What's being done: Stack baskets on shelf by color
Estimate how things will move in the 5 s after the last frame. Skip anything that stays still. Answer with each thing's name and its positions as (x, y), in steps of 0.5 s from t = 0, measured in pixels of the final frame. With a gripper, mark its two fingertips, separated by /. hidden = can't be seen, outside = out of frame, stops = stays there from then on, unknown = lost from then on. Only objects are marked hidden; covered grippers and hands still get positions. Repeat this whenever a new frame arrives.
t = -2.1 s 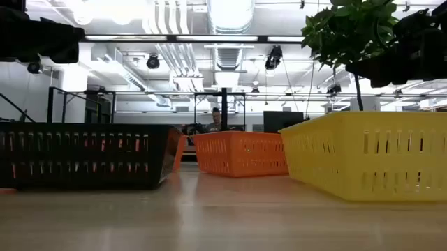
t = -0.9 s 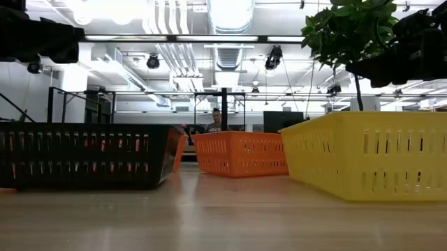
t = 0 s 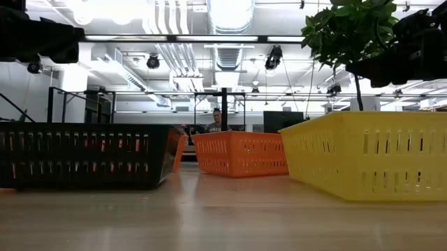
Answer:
small leafy tree: (354, 66) (354, 66) (354, 66) (354, 66) (353, 66) (363, 66) stops
robot's left gripper: (77, 39)/(69, 38) (77, 39)/(69, 38) (78, 12)/(71, 8) outside outside outside stops
robot's right gripper: (334, 93)/(334, 93) (333, 93)/(333, 93) (334, 58)/(334, 58) (328, 73)/(328, 73) (317, 60)/(317, 60) (292, 5)/(292, 6) outside outside (189, 8)/(189, 8) (174, 27)/(170, 29) (156, 101)/(149, 98)

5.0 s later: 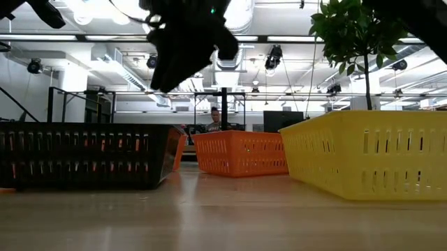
orange slotted basket: (126, 153) (126, 153) (125, 148) (125, 121) (129, 99) (146, 123) (152, 133) (151, 134) stops
robot's right gripper: (156, 101)/(149, 98) (152, 134)/(146, 132) (143, 143)/(141, 142) (140, 100)/(140, 100) (150, 108)/(150, 108) (160, 117)/(158, 114) (172, 113)/(169, 110) (178, 129)/(178, 129) (175, 122)/(175, 122) (164, 113)/(164, 113) (187, 49)/(187, 49)

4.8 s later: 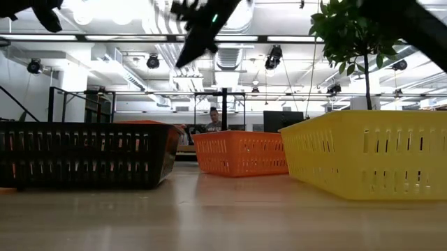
robot's left gripper: outside outside (141, 13)/(140, 9) (150, 67)/(147, 67) (138, 102)/(130, 104) (139, 121)/(131, 124) (136, 127)/(135, 127) (142, 121)/(142, 121) stops
robot's right gripper: (176, 70)/(176, 70) (218, 9)/(218, 9) outside outside (335, 3)/(335, 3) (335, 5)/(335, 5) (335, 5)/(335, 5) (335, 6)/(335, 6) stops

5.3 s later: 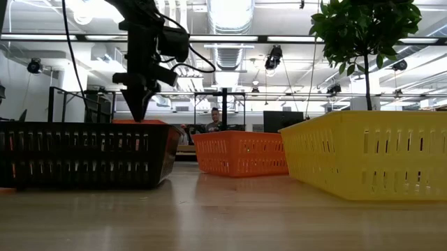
yellow slotted basket: hidden hidden hidden hidden hidden hidden hidden hidden hidden (61, 6) (99, 27)
robot's left gripper: (140, 120)/(137, 120) (172, 77)/(171, 75) (185, 35)/(183, 29) (158, 35)/(156, 24) outside outside outside outside outside outside outside
robot's right gripper: (336, 9)/(336, 9) (336, 9)/(336, 9) (336, 10)/(336, 10) (338, 9)/(338, 9) (339, 15)/(339, 15) (341, 13)/(341, 13) (345, 13)/(345, 13) stops

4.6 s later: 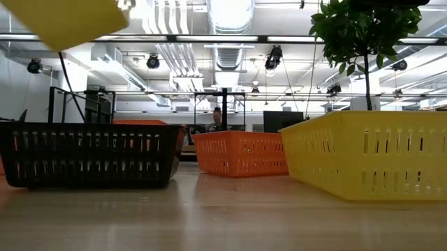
yellow slotted basket: (61, 6) (108, 32) (116, 73) (105, 103) (102, 113) (101, 121) (99, 128) (99, 131) stops
robot's left gripper: outside (120, 8)/(120, 8) (96, 74)/(96, 74) (91, 100)/(91, 100) (91, 108)/(91, 108) (88, 114)/(88, 114) (88, 118)/(86, 118) (84, 116)/(80, 117) (105, 114)/(103, 114) (108, 121)/(108, 121) (106, 121)/(106, 121)

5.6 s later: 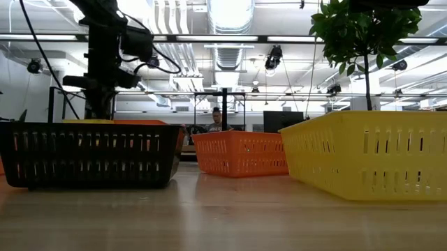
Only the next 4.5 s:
robot's left gripper: (102, 117)/(102, 117) (148, 81)/(148, 82) (179, 8)/(179, 8) (159, 6)/(159, 6) (151, 6)/(151, 6) (150, 9)/(150, 9) (150, 9)/(150, 9) (151, 2)/(151, 2) (150, 10)/(150, 10) (146, 7)/(146, 7)
robot's right gripper: (345, 15)/(345, 15) (342, 8)/(342, 8) (308, 12)/(308, 12) outside outside (238, 10)/(238, 12) (242, 35)/(245, 41) (220, 62)/(225, 67) (195, 108)/(208, 113) (195, 154)/(208, 153)

